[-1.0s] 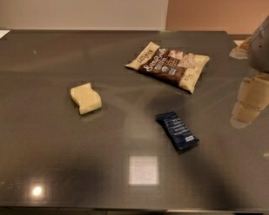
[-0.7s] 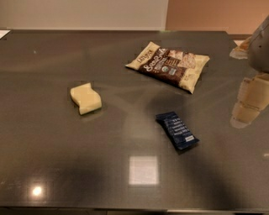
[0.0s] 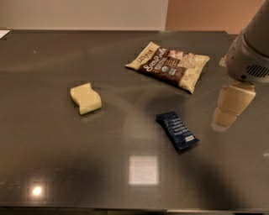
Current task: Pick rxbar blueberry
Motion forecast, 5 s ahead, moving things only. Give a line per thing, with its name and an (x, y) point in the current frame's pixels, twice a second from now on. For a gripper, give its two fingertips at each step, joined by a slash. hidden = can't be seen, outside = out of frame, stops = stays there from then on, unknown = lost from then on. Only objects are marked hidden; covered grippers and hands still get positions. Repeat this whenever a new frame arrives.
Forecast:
dark blue RXBAR snack bar: (177, 131) (177, 131) (177, 131) (177, 131) (177, 131) (177, 131) (177, 131) (177, 131) (177, 129) (183, 123) (182, 121)
robot gripper: (219, 128)/(222, 63) (197, 136)/(210, 80) (179, 139)/(200, 89) (171, 138)/(195, 94) (166, 139)/(193, 99) (164, 140)/(193, 104) (163, 141)/(194, 107) (165, 140)/(191, 115) (169, 136)/(186, 122) (179, 128)/(185, 120) (178, 127)/(183, 119)

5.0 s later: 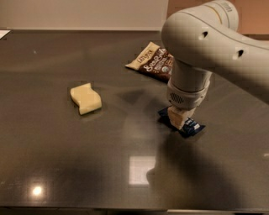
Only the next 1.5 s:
dark blue RXBAR snack bar: (182, 121) (179, 115) (176, 109) (174, 104)
robot gripper: (178, 127)/(183, 119) (176, 123)/(181, 114) (173, 117)/(179, 108) (171, 113)/(177, 104)

